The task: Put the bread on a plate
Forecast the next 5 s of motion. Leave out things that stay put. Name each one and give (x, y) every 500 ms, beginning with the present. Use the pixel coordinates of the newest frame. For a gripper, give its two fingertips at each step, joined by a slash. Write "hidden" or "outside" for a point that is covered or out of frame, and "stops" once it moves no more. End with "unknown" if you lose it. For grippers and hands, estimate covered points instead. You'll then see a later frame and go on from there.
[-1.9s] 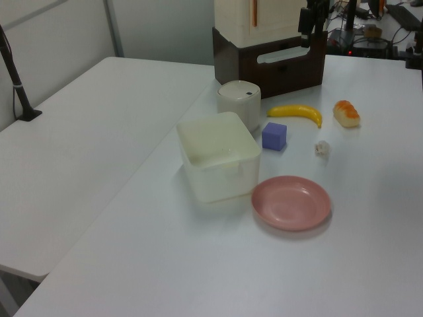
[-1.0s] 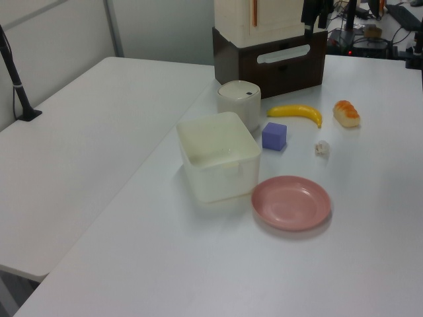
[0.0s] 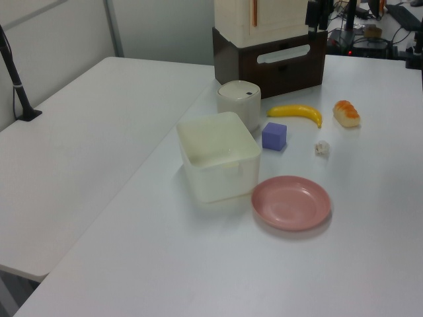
gripper: (322, 31)/(312, 41) (323, 32)/(313, 42) (333, 43)/(323, 54) (352, 50)/(336, 55) (343, 76)/(320, 80) (342, 91)/(318, 98) (354, 94)/(331, 102) (363, 98)/(340, 107) (365, 102)/(342, 111) (352, 109)/(344, 112) (345, 108)/(343, 109)

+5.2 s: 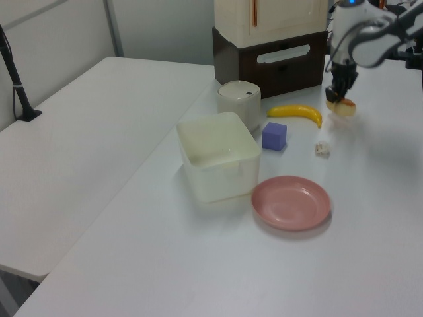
bread roll: (341, 106) (337, 64) (338, 78) (328, 110) (316, 158) (298, 189) (299, 201) stops
gripper: (340, 102)/(338, 103) (336, 61)/(334, 62) (333, 77)/(334, 79) (323, 107)/(323, 110) (312, 155)/(311, 158) (295, 169)/(293, 177) (296, 163)/(291, 185) (312, 124)/(319, 142) (319, 95)/(329, 109) (317, 61)/(319, 74) (317, 40)/(312, 51)

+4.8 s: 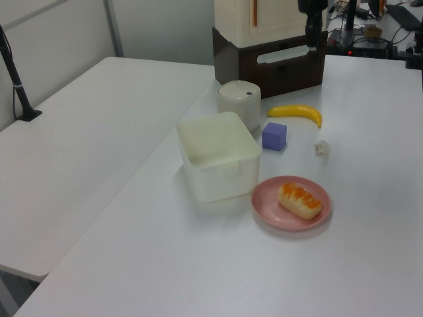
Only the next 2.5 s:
gripper: (317, 46)/(314, 57) (313, 34)/(304, 43) (314, 25)/(300, 36) (325, 31)/(312, 43) (326, 36)/(314, 48) (326, 39)/(315, 50)

